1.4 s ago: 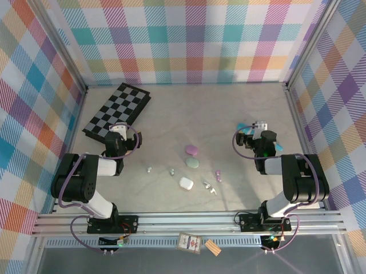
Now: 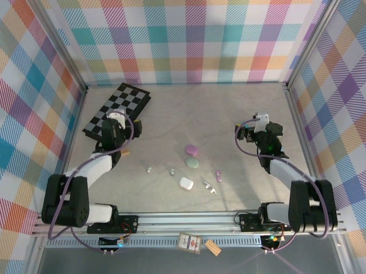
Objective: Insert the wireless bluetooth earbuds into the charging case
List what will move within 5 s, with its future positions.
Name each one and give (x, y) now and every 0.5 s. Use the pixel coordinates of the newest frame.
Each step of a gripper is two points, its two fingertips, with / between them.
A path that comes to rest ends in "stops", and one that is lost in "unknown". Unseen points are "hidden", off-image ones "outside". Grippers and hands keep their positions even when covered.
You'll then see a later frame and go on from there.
white charging case: (186, 183) (186, 183) (185, 183) (185, 183) hidden hidden hidden (182, 158) (182, 155) (182, 154) (181, 152)
robot's left gripper: (117, 122)/(137, 122) (118, 111)/(139, 112) (126, 137)/(145, 137) (130, 144)/(149, 144) (132, 145)/(151, 146) (144, 149)/(160, 148) (168, 154)/(177, 154) (170, 153)/(179, 152) (172, 157)/(180, 156) (179, 156)/(181, 155) (178, 152)/(179, 155)
robot's right gripper: (238, 125)/(257, 122) (211, 141)/(226, 127) (185, 182)/(196, 164) (186, 191)/(195, 176) (186, 189)/(189, 181) (183, 180)/(187, 172) (181, 165)/(184, 157) (182, 164)/(186, 155) (181, 160)/(185, 152) (180, 162)/(186, 150) (188, 160)/(195, 141)

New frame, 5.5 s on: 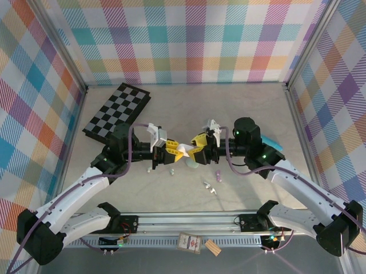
white charging case: (185, 150) (184, 148) (184, 152) (185, 152) (184, 155) (185, 159) (185, 158) (183, 158) (180, 163) stops
robot's left gripper: (183, 150)/(183, 153) (183, 150)/(184, 160) (184, 153)/(184, 163) (185, 157)/(185, 159) (184, 159)/(185, 162) (185, 160)/(185, 163) (185, 159)/(185, 162) (183, 161)/(183, 165) (179, 165)/(179, 168) (179, 168)/(179, 171) (179, 168)/(179, 171)
robot's right gripper: (189, 152)/(191, 143) (189, 149)/(189, 146) (188, 152)/(189, 149) (188, 155)/(189, 149) (189, 144)/(196, 130) (190, 160)/(196, 140) (186, 158)/(196, 140) (198, 142)/(215, 132) (209, 161)/(226, 159) (210, 186)/(220, 186) (205, 188)/(213, 187)

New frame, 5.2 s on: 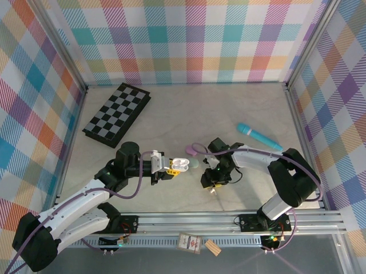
white charging case: (180, 164) (181, 165) (181, 165) (181, 165) (182, 165) (184, 164) (186, 163) (187, 161) (187, 160) stops
white earbud: (213, 191) (213, 194) (213, 195) (213, 194) (213, 194) hidden hidden (192, 158) (190, 160) stops
robot's left gripper: (179, 168)/(179, 171) (179, 168)/(180, 171) (180, 168)/(180, 171) (180, 168)/(180, 172) (180, 169)/(180, 172) (181, 170)/(182, 173) (184, 167)/(185, 169) (185, 166)/(186, 169) (185, 164)/(186, 167) stops
robot's right gripper: (204, 188)/(212, 187) (206, 191)/(213, 190) (208, 193)/(215, 193) (210, 193)/(214, 193) (211, 189)/(213, 189) (211, 171)/(213, 170) (200, 155)/(201, 153) (193, 159)/(194, 157) (192, 160)/(193, 158) (191, 164)/(195, 156) (206, 158)/(215, 151)

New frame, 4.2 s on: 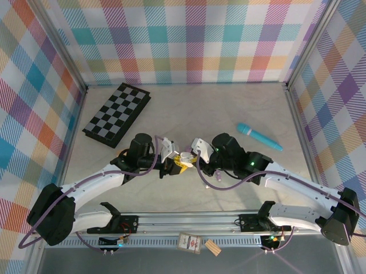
white earbud: (207, 186) (207, 186) (207, 186) (207, 186) (207, 186) (205, 185) (203, 184) (203, 184) (202, 187) (199, 190) (198, 193)
robot's right gripper: (192, 161)/(193, 158) (194, 164)/(199, 154) (210, 163)/(220, 160) (209, 183)/(217, 187) (205, 184)/(210, 188) (202, 180)/(207, 183) (202, 176)/(208, 178) (200, 179)/(205, 181) (197, 182)/(202, 183) (195, 186)/(201, 186) (195, 190)/(200, 190)

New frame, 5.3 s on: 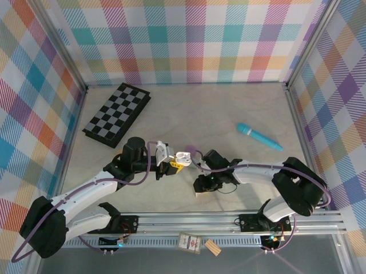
white charging case: (183, 159) (183, 158) (183, 158) (184, 158) (184, 157) (187, 152) stops
white earbud: (186, 160) (186, 160) (186, 160) (187, 160) (187, 159) (189, 154) (192, 154) hidden hidden hidden hidden
white earbud: (197, 194) (200, 193) (203, 193) (204, 192) hidden hidden hidden (189, 149) (187, 149) (187, 150) (186, 152)
robot's left gripper: (182, 162)/(183, 165) (182, 162)/(183, 165) (182, 162)/(183, 165) (182, 162)/(183, 165) (182, 162)/(183, 165) (185, 158)/(186, 160) (188, 158)/(189, 160) stops
robot's right gripper: (195, 191)/(199, 190) (194, 192)/(199, 191) (199, 191)/(201, 190) (206, 183)/(209, 182) (208, 173)/(211, 173) (208, 159)/(211, 158) (200, 148)/(203, 146) (192, 146)/(195, 144) (190, 147)/(193, 145) (188, 149)/(191, 146) (198, 140)/(209, 135)

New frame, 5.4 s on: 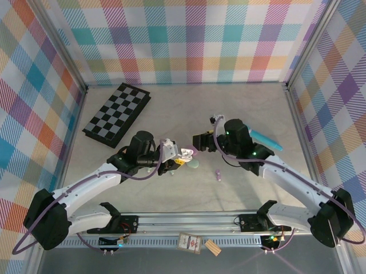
white charging case: (186, 155) (184, 158) (182, 160) (184, 160) (187, 151) (190, 140) (188, 130) (183, 129) stops
robot's left gripper: (183, 159)/(183, 162) (181, 161)/(181, 164) (180, 160)/(180, 163) (180, 161)/(180, 164) (180, 161)/(180, 164) (175, 147)/(182, 169) (171, 147)/(183, 163) (165, 148)/(179, 162) (159, 144)/(175, 155) (154, 143)/(172, 153) (153, 142)/(171, 152)
robot's right gripper: (193, 138)/(205, 134) (186, 150)/(198, 143) (191, 161)/(198, 142) (186, 166)/(186, 149) (185, 163)/(185, 159) (192, 151)/(193, 148) (188, 134)/(190, 133) (181, 132)/(185, 132) (190, 140)/(199, 133) (190, 170)/(194, 154) (191, 169)/(194, 157)

